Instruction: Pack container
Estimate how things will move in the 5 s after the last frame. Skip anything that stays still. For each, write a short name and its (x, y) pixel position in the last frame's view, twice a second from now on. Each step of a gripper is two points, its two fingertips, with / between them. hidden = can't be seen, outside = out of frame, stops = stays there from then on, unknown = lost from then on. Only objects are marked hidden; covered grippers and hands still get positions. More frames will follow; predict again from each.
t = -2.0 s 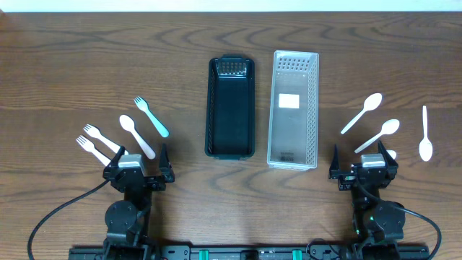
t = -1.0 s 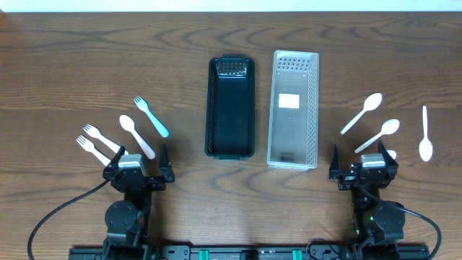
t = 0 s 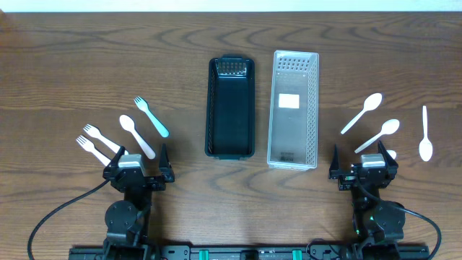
clear perforated basket: (293, 110) (293, 110) (293, 110) (293, 110) (293, 110) (292, 110) (286, 110) stops
robot's left gripper: (124, 148)/(163, 146) (127, 148)/(164, 146) (118, 104)/(159, 99) (120, 95)/(159, 89) (136, 101)/(157, 98) (137, 102)/(158, 100) (137, 102)/(158, 100) (133, 104)/(162, 101) stops
robot's right gripper: (336, 146)/(377, 142) (334, 145)/(373, 144) (341, 99)/(383, 99) (348, 72)/(358, 72) (344, 88)/(345, 89) (315, 92)/(316, 92) (305, 93)/(306, 93) (309, 93)/(317, 94) (357, 106)/(372, 118) (373, 101)/(387, 118) (363, 103)/(377, 119)

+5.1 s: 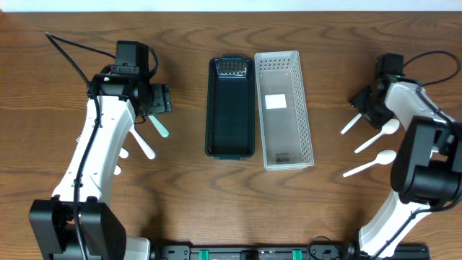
white plastic spoon: (362, 113) (358, 106) (340, 83) (322, 77) (302, 97) (283, 118) (274, 126) (272, 126) stops
robot's right gripper: (358, 106)/(373, 121) (361, 111)/(364, 114) (356, 110)/(357, 110) (299, 66)/(300, 66) (278, 115)/(283, 115) (272, 121)/(274, 121) (255, 125)/(258, 125) (281, 108)/(286, 108) (374, 56)/(396, 69) (383, 96)/(395, 111) (382, 120)/(393, 135)

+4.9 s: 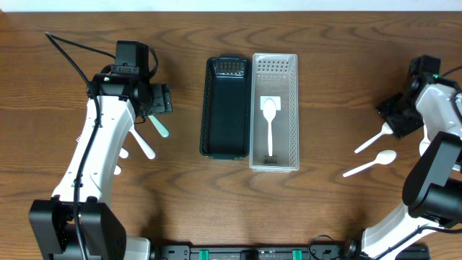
white plastic spoon: (378, 135) (379, 135) (357, 118) (302, 72) (290, 89) (277, 105) (267, 118) stops
white plastic spoon: (371, 163) (371, 163) (371, 163) (371, 163) (371, 163) (371, 163) (371, 163) (371, 163) (371, 163) (369, 160) (351, 130)
robot's right gripper: (386, 116)/(396, 131) (376, 131)/(384, 142) (375, 133)/(375, 133) (307, 70)/(307, 70) (270, 112)/(274, 113) (308, 62)/(320, 66) (412, 111)/(420, 125) (383, 140)/(390, 152) (368, 152)/(380, 171) (371, 161)/(372, 163) (360, 133)/(360, 133)

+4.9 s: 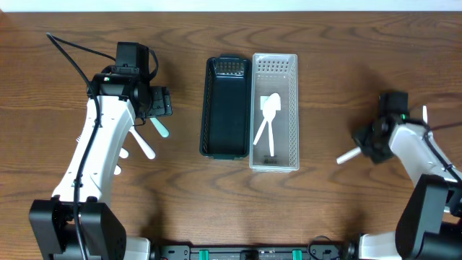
white plastic spoon: (363, 148) (310, 82) (290, 112) (282, 123) stops
white plastic spoon: (425, 134) (425, 134) (425, 134) hidden (425, 134) (425, 134) (425, 134) (423, 134) (413, 113) (335, 69) (272, 76)
robot's right gripper: (365, 151)/(365, 151) (305, 79)/(305, 79) (278, 117)/(280, 117) (278, 87)/(292, 87) (409, 67)/(442, 77) (432, 114)/outside (411, 133)/(434, 141) (416, 133)/(426, 137) (412, 136)/(412, 136) (337, 32)/(337, 32) (263, 89)/(263, 89)

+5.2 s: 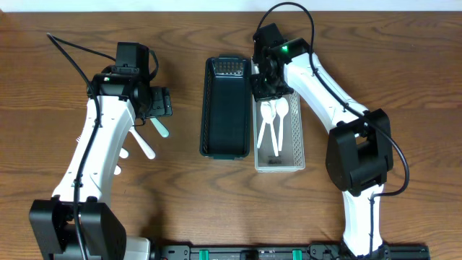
white plastic spoon: (262, 93) (261, 101) (261, 106) stops
white spoon with thick handle: (137, 136) (137, 136) (137, 136) (137, 136) (137, 136) (137, 136) (137, 136) (137, 136) (138, 136) (139, 133) (173, 101)
robot's left gripper: (131, 109)/(163, 105) (129, 109)/(166, 106) (111, 107)/(150, 100) (104, 125)/(134, 105) (124, 138)/(149, 118) (126, 138)/(152, 120) (126, 140)/(152, 120) (126, 143)/(151, 125) (132, 138)/(145, 129) (138, 136)/(139, 135) (149, 79)/(151, 79)
robot's right gripper: (263, 97)/(263, 97) (264, 96)/(273, 95) (307, 53)/(330, 52) (358, 50)/(384, 54) (358, 50)/(384, 55) (358, 51)/(384, 55) (358, 52)/(384, 56) (360, 54)/(386, 59) stops

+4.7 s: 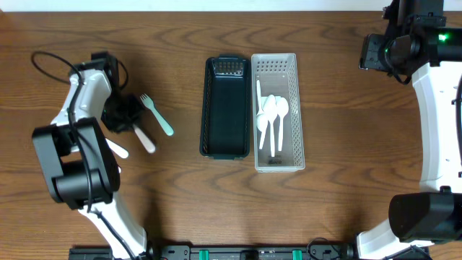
white spoon with thick handle: (137, 130) (197, 82) (220, 101) (224, 110) stops
mint green plastic fork: (157, 115) (157, 115) (157, 115) (157, 115) (157, 115) (157, 115) (157, 115) (157, 115) (158, 115) (167, 92) (208, 110)
robot's left gripper: (135, 129)/(137, 128) (189, 64)/(191, 63) (221, 93)/(227, 93) (207, 84)/(222, 86) (108, 65)/(134, 52) (134, 99)/(156, 84) (140, 110)/(161, 95) (143, 109)/(158, 98) (148, 106)/(153, 103) (158, 78)/(165, 76) (223, 84)/(230, 85)

